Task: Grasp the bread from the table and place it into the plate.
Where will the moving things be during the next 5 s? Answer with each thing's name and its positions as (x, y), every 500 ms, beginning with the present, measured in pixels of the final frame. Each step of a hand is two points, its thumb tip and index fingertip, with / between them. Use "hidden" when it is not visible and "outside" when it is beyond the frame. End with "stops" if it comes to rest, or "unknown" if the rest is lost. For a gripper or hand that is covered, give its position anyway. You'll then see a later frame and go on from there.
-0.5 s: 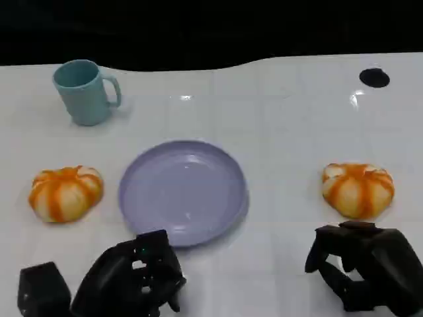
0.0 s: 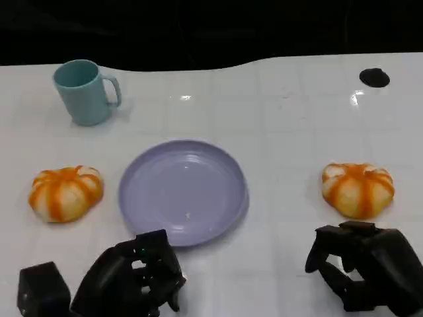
orange striped bread roll: (358, 191) (358, 191) (358, 191) (358, 191) (358, 191) (358, 191) (358, 191) (355, 190) (347, 183) (315, 174) (258, 173)
right robot hand: (319, 264)/(308, 270) (320, 258)/(306, 258) (320, 252)/(303, 245) (330, 234)/(313, 195) (344, 228)/(330, 161) (349, 219)/(333, 153) (349, 221)/(330, 162) (347, 219)/(329, 171) (335, 211)/(321, 174) (303, 207)/(291, 171) (249, 207)/(235, 174)

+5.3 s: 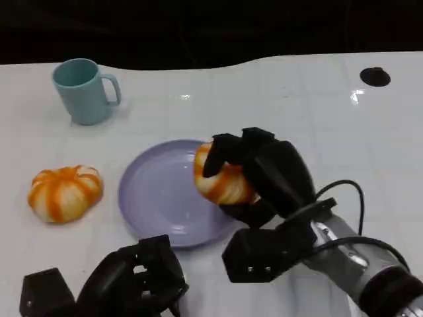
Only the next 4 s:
orange striped bread roll: (228, 172) (210, 173) (187, 188) (163, 203) stops
right robot hand: (220, 206)/(206, 175) (202, 205)/(186, 174) (198, 207)/(180, 161) (194, 209)/(174, 147) (229, 215)/(209, 161) (264, 221)/(244, 174) (296, 234)/(280, 214) (322, 247)/(310, 248) (327, 259)/(314, 260)

